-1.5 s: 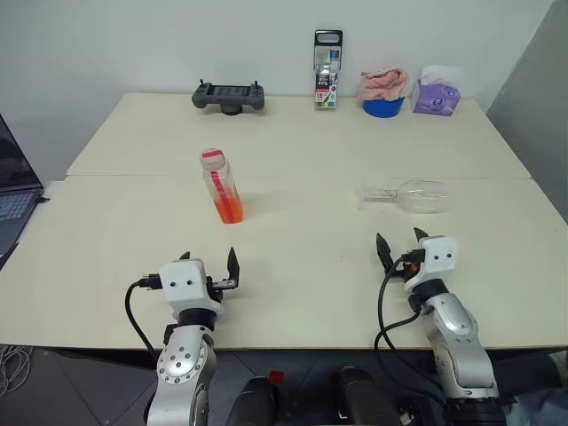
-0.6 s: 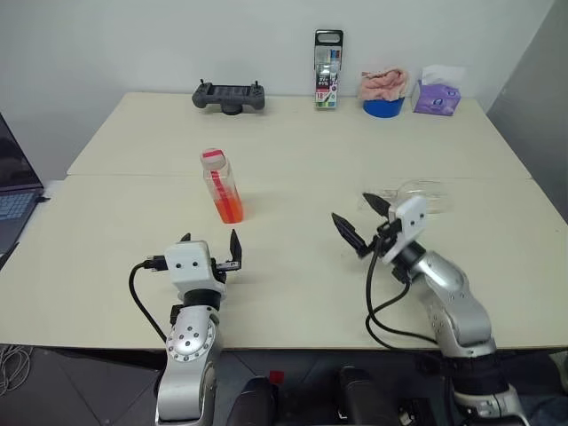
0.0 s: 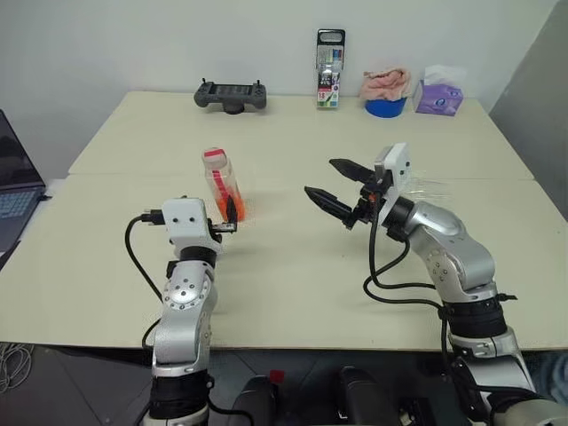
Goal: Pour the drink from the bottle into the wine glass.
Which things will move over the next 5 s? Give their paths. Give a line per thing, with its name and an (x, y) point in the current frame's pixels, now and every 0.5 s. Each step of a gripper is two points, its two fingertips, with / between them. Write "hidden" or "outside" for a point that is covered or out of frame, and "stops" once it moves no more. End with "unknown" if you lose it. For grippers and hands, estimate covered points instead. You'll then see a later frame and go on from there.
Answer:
clear bottle of orange drink: (223, 187) (223, 187) (223, 187) (226, 181) (289, 216) (315, 231) (336, 237) (338, 231) (327, 222) (332, 228) (333, 224)
bottle cap with red stripe: (212, 158) (215, 157) (218, 156) (217, 150) (288, 183) (319, 199) (341, 205) (342, 200) (330, 189) (335, 194) (336, 192)
left gripper: (185, 195)/(229, 195) (193, 182)/(234, 181) (202, 169)/(239, 166) (204, 162)/(237, 159) (276, 192)/(306, 203) (308, 205)/(334, 222) (330, 209)/(359, 229) (331, 205)/(358, 227) (320, 197)/(347, 215) (323, 202)/(349, 221) (323, 199)/(349, 222)
right gripper: (304, 186)/(329, 161) (304, 189)/(328, 163) (303, 191)/(327, 165) (307, 191)/(332, 164) (307, 196)/(330, 165) (306, 204)/(323, 179) (331, 215)/(333, 190) (339, 222)/(329, 186) (332, 205)/(334, 161) (315, 196)/(345, 164) (312, 201)/(342, 174)

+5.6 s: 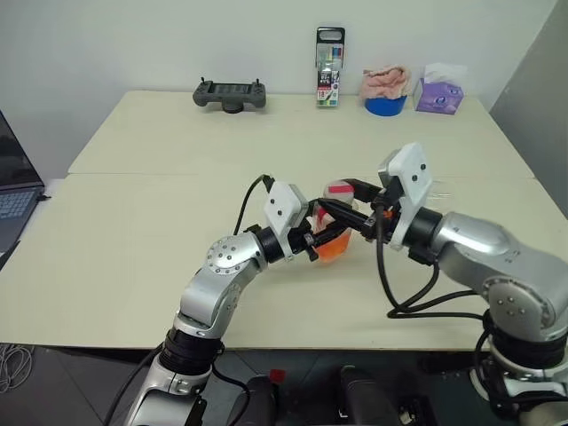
clear bottle of orange drink: (335, 223) (346, 235) (337, 228) (335, 225) (335, 225) (335, 226) (338, 224) (344, 219) (337, 216) stops
bottle cap with red stripe: (339, 193) (353, 203) (343, 196) (339, 193) (339, 194) (339, 195) (343, 192) (349, 188) (340, 186) stops
left gripper: (324, 199)/(350, 221) (338, 208)/(369, 231) (328, 203)/(355, 225) (325, 200)/(351, 222) (324, 201)/(350, 223) (324, 202)/(350, 225) (328, 200)/(356, 221) (335, 195)/(367, 215) (327, 193)/(355, 214) stops
right gripper: (317, 200)/(340, 180) (341, 223)/(337, 193) (329, 227)/(327, 185) (325, 209)/(341, 169) (316, 197)/(350, 167) (310, 197)/(345, 174) (323, 194)/(339, 178) (336, 205)/(332, 175) (334, 209)/(327, 163) (324, 199)/(339, 156) (314, 189)/(338, 150)

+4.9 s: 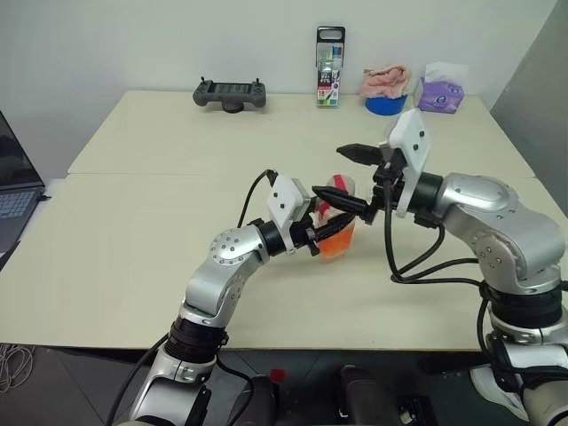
clear bottle of orange drink: (336, 218) (335, 220) (336, 220) (336, 220) (336, 220) (336, 220) (336, 220) (336, 222) (332, 219) (315, 206) (250, 178)
bottle cap with red stripe: (340, 186) (339, 188) (339, 188) (340, 188) (340, 188) (340, 190) (342, 186) (355, 167) (405, 189) (431, 241) (424, 242)
left gripper: (326, 195)/(356, 213) (326, 195)/(356, 214) (326, 196)/(356, 215) (326, 196)/(356, 215) (326, 196)/(356, 216) (326, 196)/(356, 216) (326, 196)/(356, 215) (326, 197)/(358, 215) (322, 193)/(354, 210) (303, 183)/(335, 196) (232, 159)/(264, 162)
right gripper: (311, 187)/(336, 149) (324, 193)/(347, 155) (321, 194)/(344, 157) (318, 195)/(341, 158) (319, 197)/(342, 161) (319, 210)/(340, 171) (327, 194)/(340, 170) (341, 174)/(352, 152) (389, 188)/(406, 177) (405, 233)/(431, 225) (354, 223)/(381, 198)

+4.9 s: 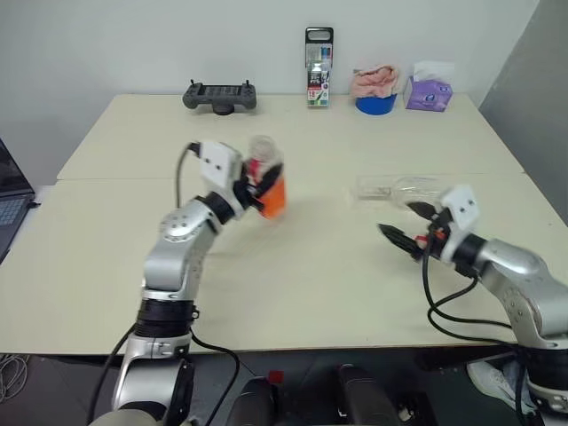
clear bottle of orange drink: (267, 178) (181, 178) (179, 193) (179, 193) (179, 193) (175, 195) stops
clear wine glass: (403, 193) (415, 198) (411, 196) (411, 196) (411, 196) (406, 195) (406, 195) (361, 187) (315, 178) (309, 186) (310, 188)
left gripper: (251, 159)/(283, 163) (157, 161)/(190, 156) (151, 178)/(195, 178) (162, 201)/(201, 200) (240, 246)/(272, 260) (274, 231)/(304, 254) (272, 227)/(302, 250) (251, 234)/(284, 255) (230, 240)/(266, 260) (222, 243)/(259, 262) (220, 245)/(256, 262)
right gripper: (377, 225)/(406, 203) (262, 216)/(281, 178) (270, 221)/(288, 185) (299, 201)/(323, 174) (354, 186)/(379, 190) (370, 182)/(376, 185) (385, 168)/(390, 178) (343, 178)/(351, 182) (300, 189)/(312, 187) (293, 205)/(309, 198) (290, 217)/(314, 203)

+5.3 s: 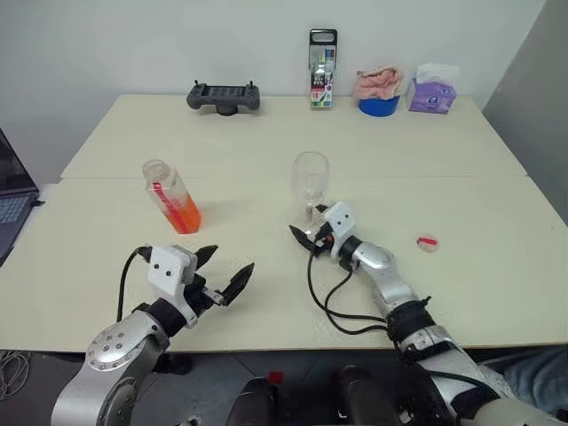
clear bottle of orange drink: (175, 195) (177, 195) (180, 193) (180, 193) (180, 193) (184, 178) (246, 142) (276, 133) (287, 128) (288, 120) (289, 115)
clear wine glass: (311, 189) (315, 189) (319, 190) (320, 190) stops
left gripper: (218, 246)/(255, 263) (157, 227)/(203, 232) (140, 200)/(188, 202) (146, 179)/(193, 177) (158, 174)/(195, 170) (163, 158)/(197, 154) (244, 118)/(270, 137) (285, 126)/(301, 122) (300, 139)/(312, 112) (300, 136)/(317, 109) (301, 133)/(320, 106)
right gripper: (288, 225)/(316, 206) (347, 208)/(363, 168) (372, 163)/(380, 109) (362, 167)/(367, 113) (358, 171)/(364, 119) (360, 196)/(370, 153) (359, 222)/(373, 182) (360, 215)/(380, 180) (364, 205)/(389, 173) (370, 203)/(395, 170) (372, 202)/(397, 170)

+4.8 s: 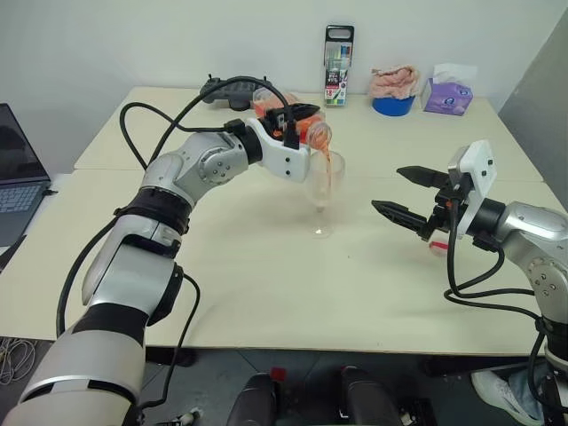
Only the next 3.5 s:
clear bottle of orange drink: (289, 116) (287, 112) (285, 107) (288, 112) (291, 112) (256, 124) (174, 173) (176, 195)
left gripper: (302, 134)/(320, 107) (300, 130)/(319, 103) (297, 124)/(317, 97) (299, 130)/(318, 103) (301, 122)/(315, 94) (250, 101)/(276, 122) (151, 153)/(184, 149) (153, 175)/(187, 171)
right gripper: (372, 202)/(397, 170) (372, 202)/(397, 170) (373, 201)/(398, 169) (371, 201)/(397, 168) (366, 197)/(390, 165) (351, 181)/(375, 142) (306, 180)/(323, 128) (304, 188)/(318, 138)

